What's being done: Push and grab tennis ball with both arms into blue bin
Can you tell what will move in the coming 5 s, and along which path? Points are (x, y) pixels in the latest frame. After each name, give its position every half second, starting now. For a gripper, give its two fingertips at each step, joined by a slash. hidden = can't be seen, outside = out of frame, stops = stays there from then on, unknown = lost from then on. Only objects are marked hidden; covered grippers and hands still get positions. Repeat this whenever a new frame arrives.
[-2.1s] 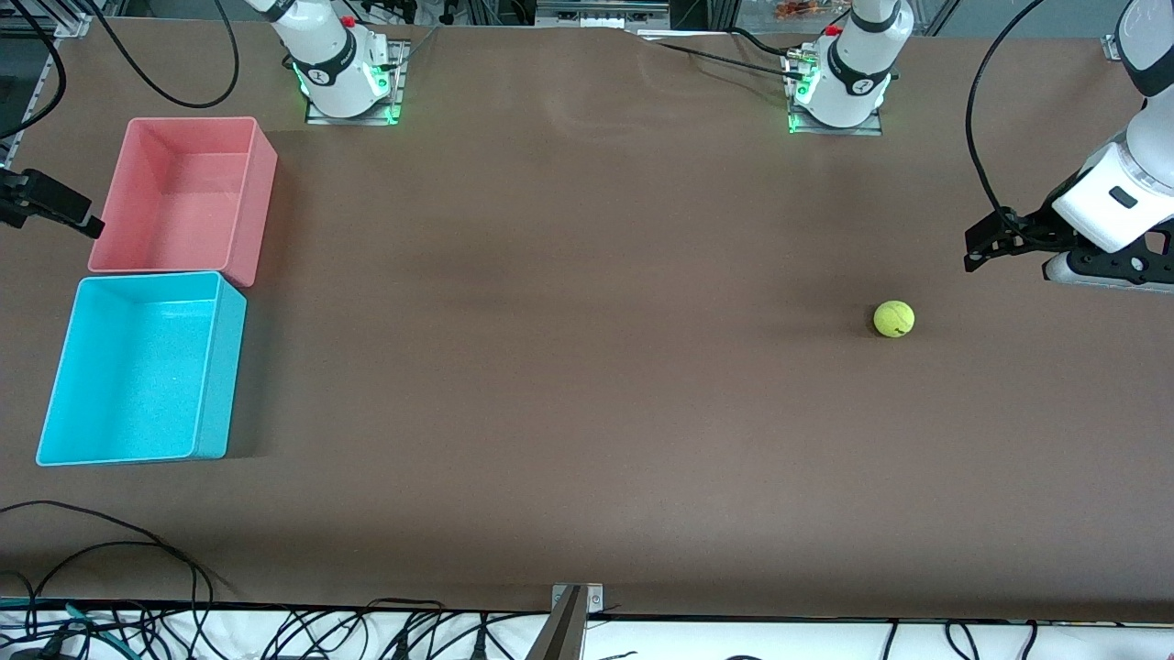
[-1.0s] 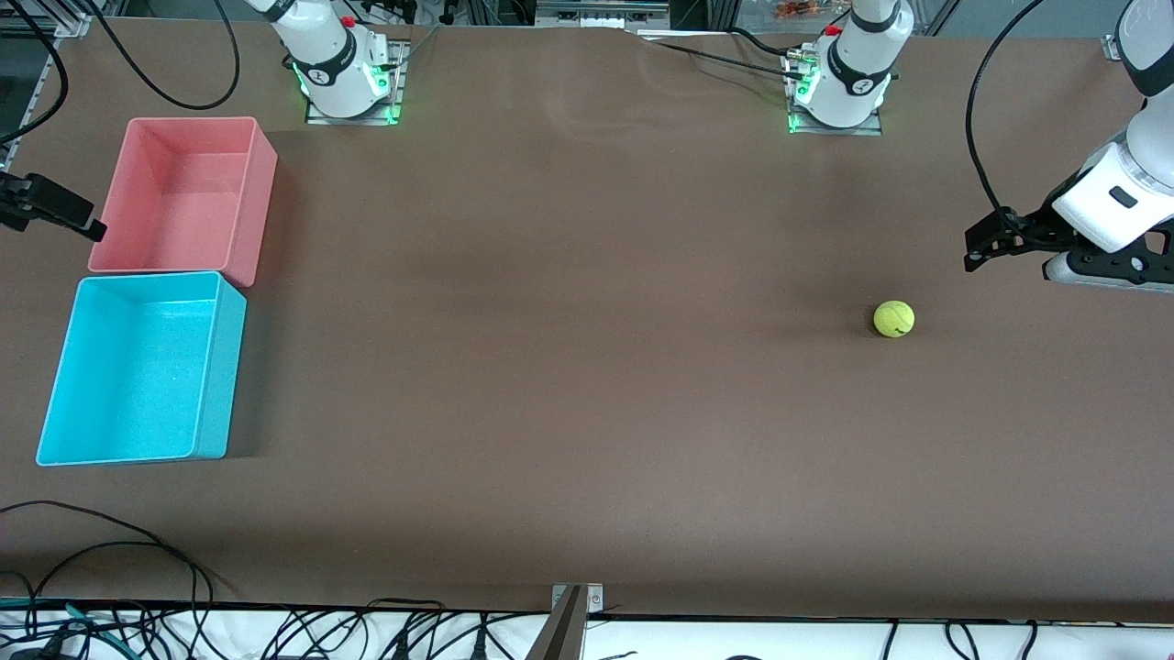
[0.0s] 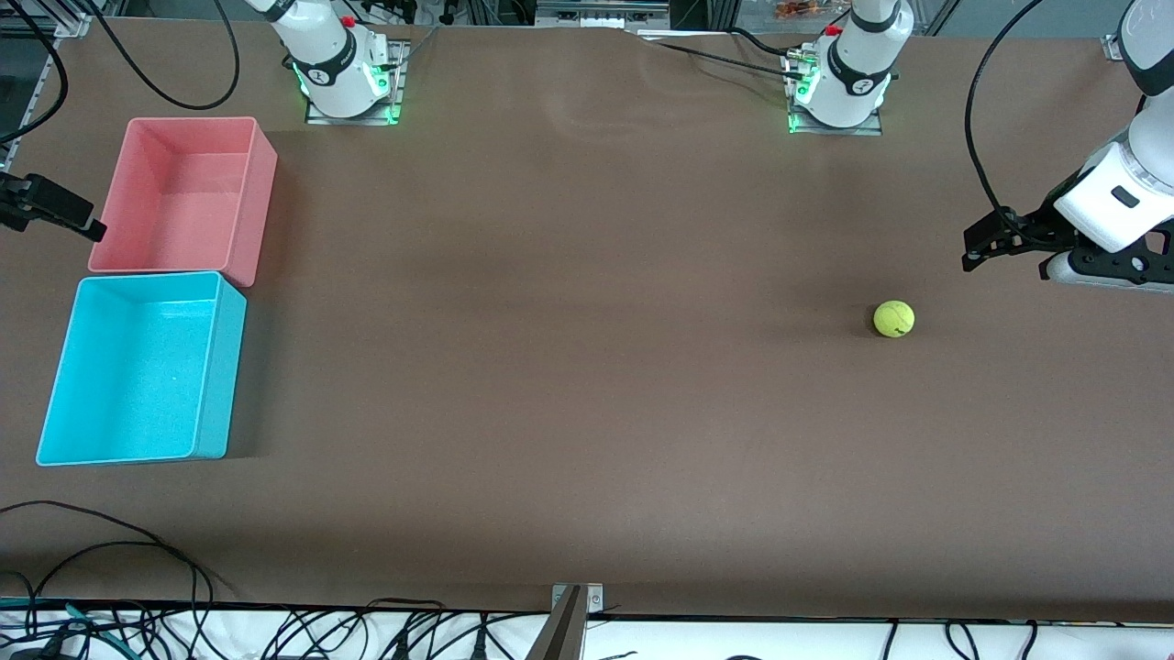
robot's left gripper: (968, 264)/(1039, 272) (971, 264)/(1041, 271) (971, 264)/(1042, 271) (972, 264)/(1043, 271) (973, 264)/(1043, 271) (984, 271)/(1041, 264) (1013, 262)/(1018, 259) (992, 272)/(993, 270) (1058, 277)/(1058, 276) (1081, 301)/(1081, 301) (1036, 324)/(1036, 324)

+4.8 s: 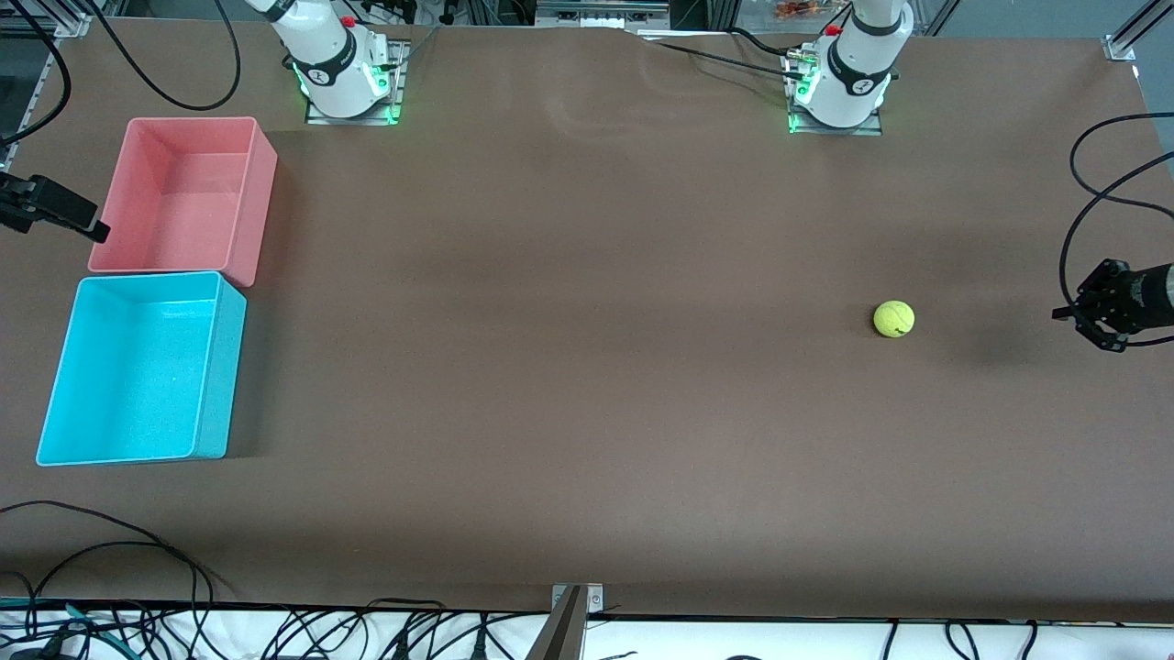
yellow tennis ball: (893, 319) (893, 319) (893, 319) (893, 319) (860, 320) (776, 325) (663, 334) (569, 347) (484, 363) (420, 378) (379, 396)
robot's left gripper: (1057, 315)/(1057, 315) (1002, 323)/(1001, 323) (960, 319)/(960, 319) (947, 317)/(947, 317) (911, 325)/(911, 325) (832, 325)/(832, 325) (884, 326)/(884, 326) (923, 332)/(923, 332) (971, 335)/(971, 335) (989, 335)/(1007, 319) (982, 321)/(1041, 305)
robot's right gripper: (32, 227)/(102, 235) (32, 227)/(102, 235) (32, 227)/(102, 235) (36, 228)/(107, 236) (52, 233)/(122, 240) (85, 244)/(154, 247) (139, 260)/(207, 260) (196, 268)/(259, 266) (271, 293)/(328, 289) (311, 324)/(363, 320) (321, 360)/(372, 355)

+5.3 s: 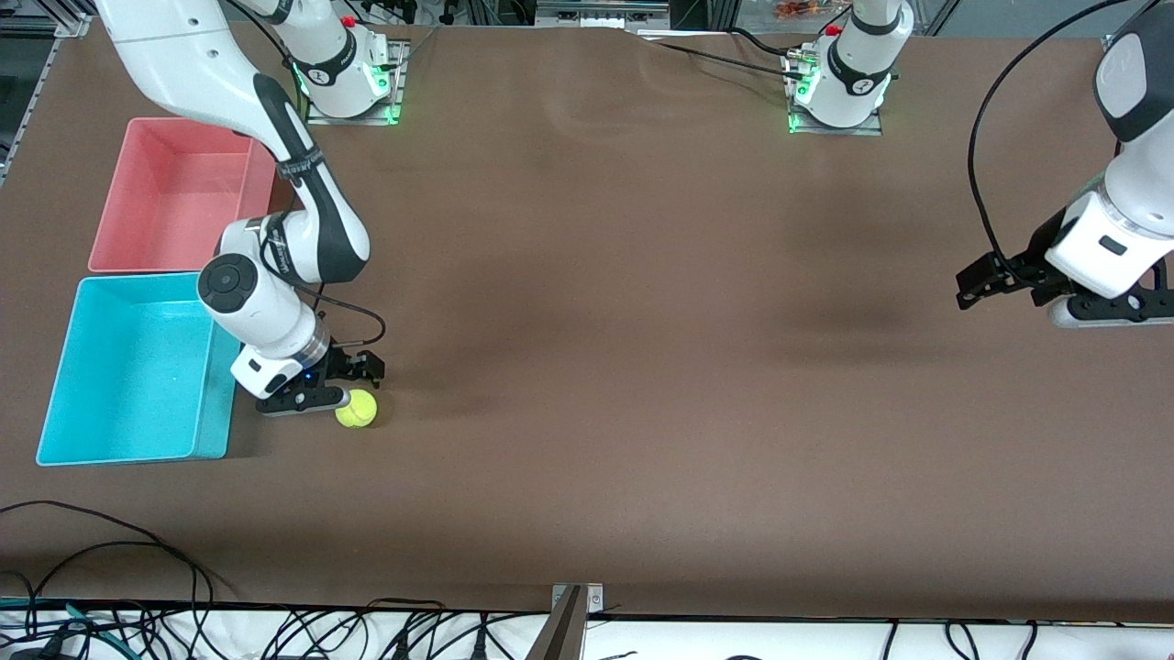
yellow tennis ball: (356, 409) (349, 415) (343, 421) (336, 427) (332, 425) (313, 414) (254, 388) (171, 350) (162, 309) (176, 316) (191, 325)
robot's left gripper: (963, 302)/(1031, 299) (953, 284)/(1026, 288) (969, 283)/(1043, 291) (972, 282)/(1046, 291) (988, 278)/(1065, 287) (1007, 268)/(1088, 274) (995, 265)/(1072, 271) stops
robot's right gripper: (324, 392)/(374, 385) (325, 417)/(375, 408) (314, 432)/(365, 421) (313, 443)/(363, 432) (325, 436)/(357, 430) (312, 429)/(344, 422) (244, 398)/(278, 391) (156, 349)/(190, 342) (168, 309)/(195, 302) (175, 320)/(202, 312) (167, 324)/(210, 311)

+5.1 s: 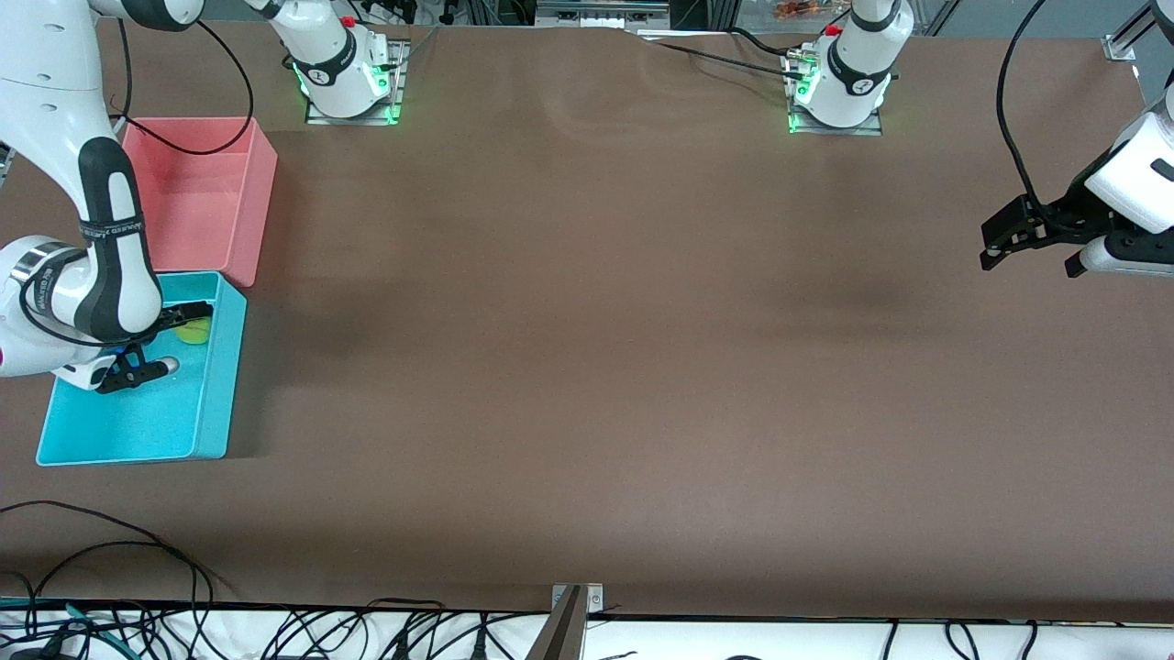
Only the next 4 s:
robot's right gripper: (167, 324)/(210, 311) (151, 323)/(195, 310) (102, 329)/(159, 316) (76, 320)/(145, 307) (97, 277)/(164, 271) (74, 216)/(148, 213) (68, 215)/(139, 213) stops

